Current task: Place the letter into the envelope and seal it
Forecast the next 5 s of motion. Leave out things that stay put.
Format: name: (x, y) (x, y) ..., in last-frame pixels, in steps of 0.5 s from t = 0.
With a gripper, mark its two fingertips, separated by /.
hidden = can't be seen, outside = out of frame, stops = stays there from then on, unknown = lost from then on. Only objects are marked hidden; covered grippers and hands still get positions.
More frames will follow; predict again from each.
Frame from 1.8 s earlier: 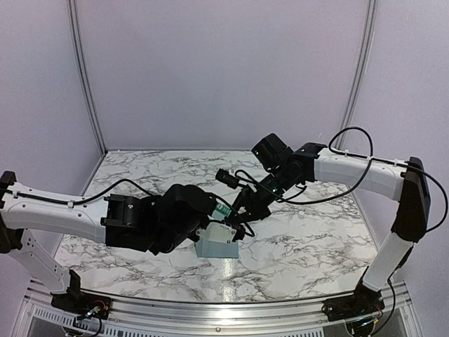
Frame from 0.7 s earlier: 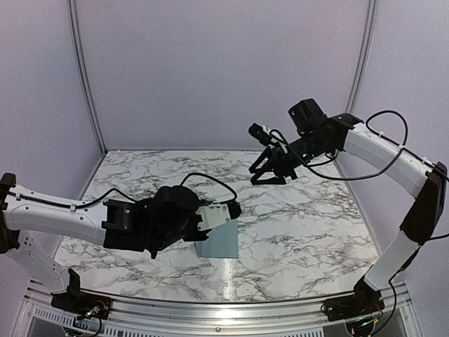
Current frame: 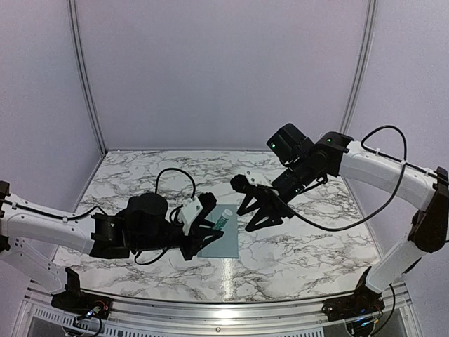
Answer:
green and white glue stick: (222, 222) (224, 222) (225, 220) (225, 218) (224, 215) (225, 203) (229, 188) (232, 185) (226, 196) (221, 206) (220, 210)
robot's left gripper: (218, 228)/(221, 232) (222, 229)/(224, 234) (223, 226)/(225, 231) (223, 225)/(225, 230) (223, 223)/(225, 228) (209, 215)/(219, 229) (170, 185)/(180, 185) (209, 184)/(209, 184) (220, 199)/(220, 199) (217, 208)/(217, 208) (217, 209)/(217, 209)
robot's right gripper: (247, 230)/(240, 215) (237, 233)/(230, 219) (230, 231)/(225, 219) (227, 228)/(223, 219) (223, 222)/(221, 217) (222, 219)/(221, 215) (228, 188)/(228, 185) (229, 191)/(230, 188) (223, 202)/(223, 199) (217, 214)/(218, 211) (217, 218)/(217, 214)

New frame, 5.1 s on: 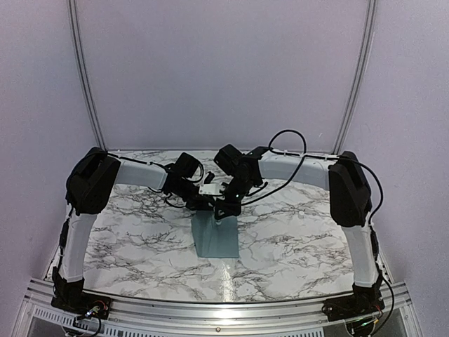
green and white glue stick: (220, 211) (219, 214) (218, 216) (218, 218) stops
robot's right gripper: (217, 218)/(217, 215) (217, 221)/(217, 218) (217, 223)/(217, 220) (216, 225)/(216, 222) (215, 228)/(215, 225) (215, 228)/(215, 225) (215, 228)/(215, 225) (215, 232)/(215, 229) (216, 228)/(217, 225) (216, 224)/(217, 221) (217, 229)/(217, 226)

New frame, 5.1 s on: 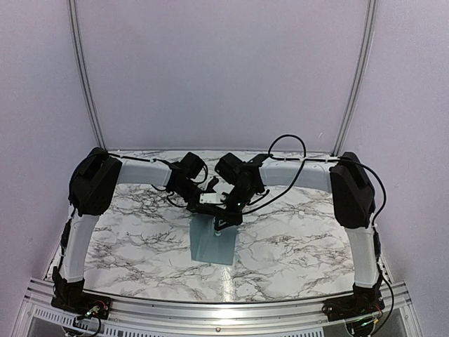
green and white glue stick: (218, 223) (218, 222) (218, 221) (218, 221) (216, 224) (218, 213) (218, 200) (257, 163) (264, 160) (267, 159) (269, 159)
robot's left gripper: (218, 215)/(218, 215) (218, 215)/(218, 215) (218, 215)/(218, 215) (218, 215)/(218, 215) (218, 215)/(218, 215) (218, 215)/(218, 215) (219, 213)/(219, 213) (216, 167)/(223, 167) (226, 174)/(235, 180) (254, 163)/(259, 168) (259, 166)/(261, 168)
robot's right gripper: (217, 229)/(217, 226) (217, 228)/(218, 225) (219, 224)/(219, 221) (215, 230)/(215, 227) (215, 231)/(215, 227) (217, 221)/(217, 218) (215, 204)/(215, 201) (255, 166)/(255, 163) (269, 159)/(268, 158) stops

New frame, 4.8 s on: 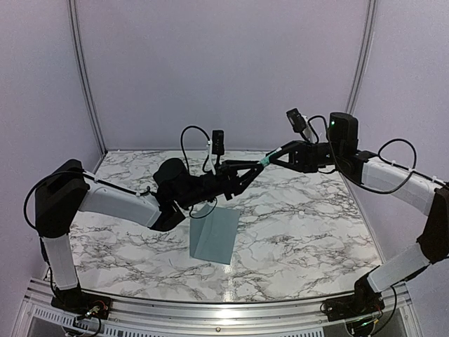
green and white glue stick: (268, 159) (271, 159) hidden hidden hidden hidden (244, 179) (245, 165) (245, 166) (245, 168) (196, 172)
robot's left gripper: (259, 165)/(262, 168) (259, 167)/(260, 168) (242, 187)/(244, 187) (238, 206)/(240, 206) (239, 208)/(241, 207) (230, 199)/(237, 198) (201, 170)/(212, 175) (232, 167)/(243, 173) (247, 167)/(253, 171) (251, 170)/(253, 172) (199, 176)/(202, 176)
robot's right gripper: (270, 159)/(269, 158) (272, 161)/(268, 158) (279, 157)/(280, 143) (263, 207)/(261, 189) (260, 213)/(258, 201) (257, 213)/(257, 209) (249, 190)/(250, 187) (249, 180)/(249, 178) (248, 182)/(248, 180) (250, 186)/(247, 181) (254, 199)/(253, 189)

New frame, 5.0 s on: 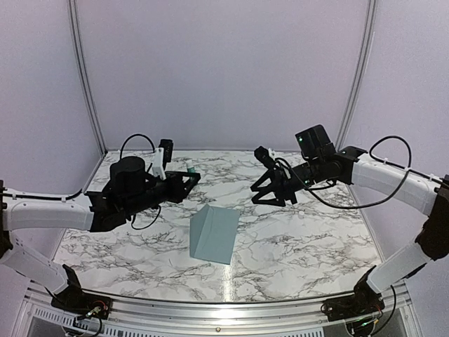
green and white glue stick: (192, 172) hidden hidden (197, 219) (210, 223) (214, 232) (214, 232) (214, 232) (213, 233) (213, 236) (213, 238)
robot's left gripper: (195, 177)/(198, 177) (170, 217)/(174, 217) (181, 223)/(184, 223) (197, 221)/(200, 221) (211, 225)/(214, 225) (214, 234)/(217, 234) (215, 235)/(218, 234) (215, 235)/(218, 235) (214, 235)/(217, 235) (212, 242)/(215, 242) (213, 241)/(216, 241)
robot's right gripper: (253, 200)/(253, 190) (239, 231)/(239, 225) (233, 230)/(233, 229) (231, 233)/(232, 232) (232, 233)/(232, 233) (233, 232)/(233, 232) (225, 220)/(225, 220) (219, 218)/(220, 218) (220, 221)/(220, 221) (219, 221)/(220, 221) (222, 227)/(223, 227)

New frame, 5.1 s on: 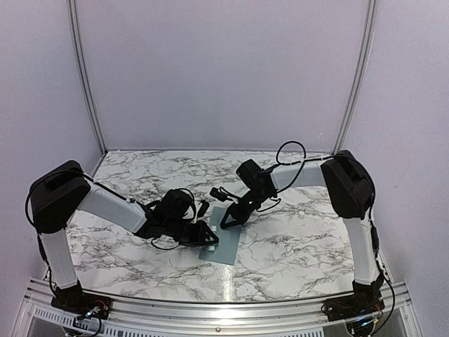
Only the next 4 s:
robot's left gripper: (213, 241)/(216, 241) (213, 241)/(216, 241) (213, 241)/(216, 241) (213, 241)/(216, 241) (213, 241)/(216, 241) (213, 241)/(216, 241) (214, 240)/(217, 240) (204, 217)/(207, 217) (185, 190)/(188, 191)
robot's right gripper: (222, 228)/(222, 227) (219, 232)/(219, 231) (222, 236)/(222, 235) (221, 235)/(221, 235) (218, 235)/(219, 235) (223, 232)/(223, 231) (223, 232)/(224, 231) (223, 231)/(224, 231) (233, 201)/(234, 199)

